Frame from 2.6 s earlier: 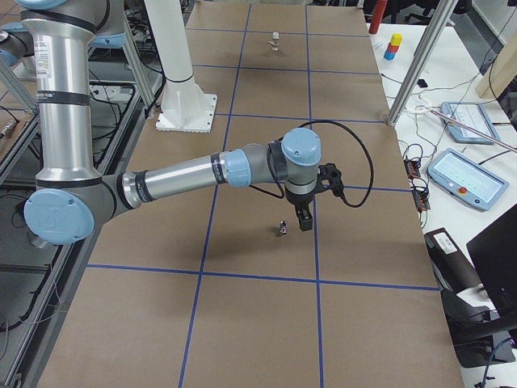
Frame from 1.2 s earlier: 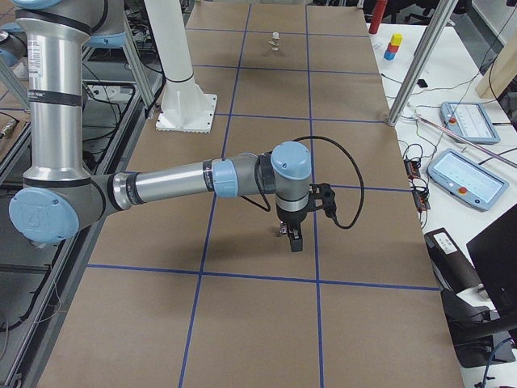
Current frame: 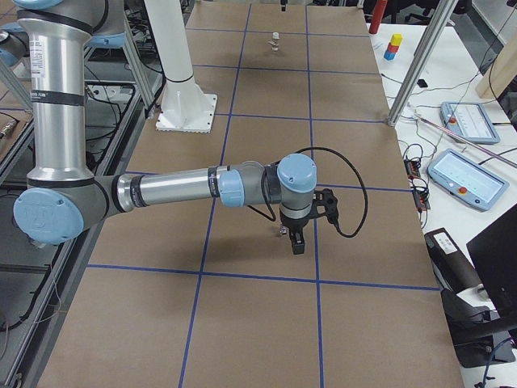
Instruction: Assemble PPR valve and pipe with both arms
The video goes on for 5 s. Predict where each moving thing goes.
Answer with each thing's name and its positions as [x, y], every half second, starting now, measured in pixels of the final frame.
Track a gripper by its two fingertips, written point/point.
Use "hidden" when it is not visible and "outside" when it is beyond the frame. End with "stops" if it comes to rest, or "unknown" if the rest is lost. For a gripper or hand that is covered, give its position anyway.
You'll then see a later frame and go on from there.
white PPR valve with handle: [275, 41] [275, 41] [275, 41] [275, 41] [275, 42] [275, 42] [286, 50] [292, 64] [292, 84] [292, 104] [292, 109]
robot's left gripper: [284, 6]/[282, 14] [283, 18]/[281, 26] [282, 29]/[279, 36] [277, 33]/[275, 39] [274, 35]/[273, 40] [275, 37]/[274, 40] [285, 41]/[285, 43] [295, 60]/[295, 63] [294, 85]/[294, 89] [293, 99]/[293, 103] [291, 102]/[292, 107]

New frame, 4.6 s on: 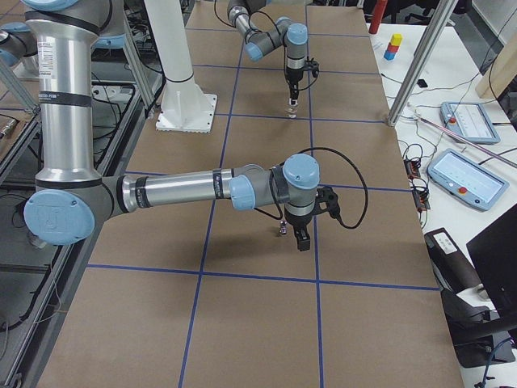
robot's left gripper: [292, 101]/[293, 105] [291, 103]/[292, 107] [291, 103]/[292, 108] [291, 103]/[292, 108] [291, 103]/[292, 107] [291, 101]/[292, 108] [290, 95]/[292, 103] [285, 72]/[286, 78] [286, 68]/[288, 74] stops
robot's right gripper: [294, 221]/[301, 247] [295, 219]/[301, 245] [295, 219]/[301, 244] [295, 219]/[301, 244] [294, 219]/[301, 244] [294, 219]/[301, 244] [293, 218]/[300, 243] [284, 220]/[290, 244] [283, 219]/[286, 240] [287, 216]/[287, 236] [287, 217]/[286, 234]

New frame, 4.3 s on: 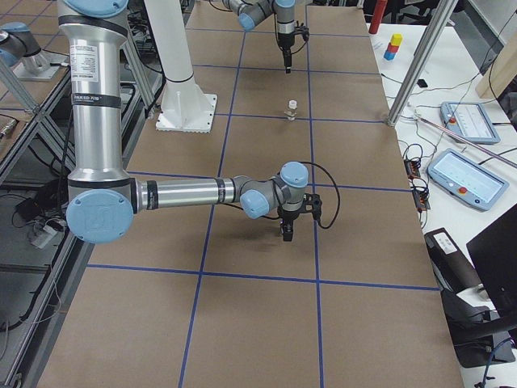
small metal pipe fitting: [283, 228] [283, 228] [283, 228] [287, 219] [303, 187] [307, 150] [305, 110] [300, 96] [297, 96] stops
robot's left gripper: [286, 67]/[288, 74] [286, 67]/[288, 74] [286, 68]/[287, 74] [286, 68]/[287, 74] [286, 63]/[287, 70] [287, 54]/[287, 61] [293, 44]/[290, 51] [299, 35]/[296, 41] [302, 30]/[298, 37] stops
robot's right gripper: [286, 218]/[286, 239] [287, 216]/[286, 235] [286, 222]/[285, 230] [286, 218]/[286, 224] [300, 188]/[300, 194] [318, 137]/[317, 143] [310, 100]/[308, 104] [303, 89]/[302, 93] [300, 91]/[298, 95] [296, 93]/[295, 96] [295, 93]/[293, 97]

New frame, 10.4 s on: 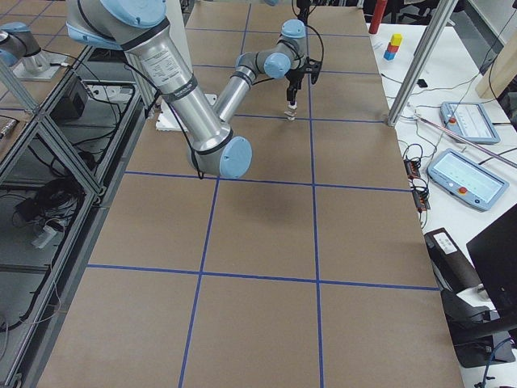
robot's left gripper: [304, 27]/[300, 34] [306, 17]/[302, 24] [306, 8]/[301, 14] [305, 7]/[301, 13] [302, 6]/[298, 12] [292, 3]/[288, 9] outside/[285, 3] stops
robot's right gripper: [298, 92]/[293, 105] [302, 126]/[299, 143] [304, 176]/[306, 197] [301, 203]/[306, 228] [304, 203]/[310, 229] [295, 212]/[299, 238] [292, 214]/[295, 241] [290, 213]/[292, 241] [286, 213]/[287, 241] stops

